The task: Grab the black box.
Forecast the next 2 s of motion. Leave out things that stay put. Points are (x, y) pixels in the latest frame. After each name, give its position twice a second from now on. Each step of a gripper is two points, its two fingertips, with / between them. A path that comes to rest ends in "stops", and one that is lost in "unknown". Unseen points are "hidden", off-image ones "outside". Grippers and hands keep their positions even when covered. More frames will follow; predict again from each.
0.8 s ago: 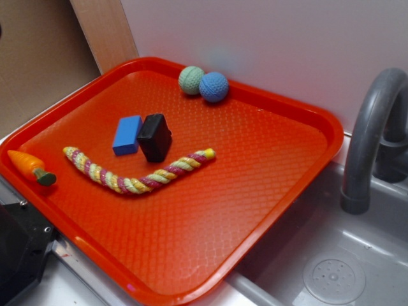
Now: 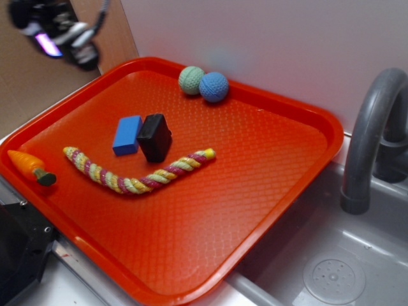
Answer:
black box: (154, 138) (154, 138) (154, 138) (135, 105) (123, 85)
robot's right gripper: (67, 52)/(94, 59) (123, 86)/(164, 85) (135, 127)/(176, 136) (140, 147)/(166, 153) (94, 50)/(112, 55)

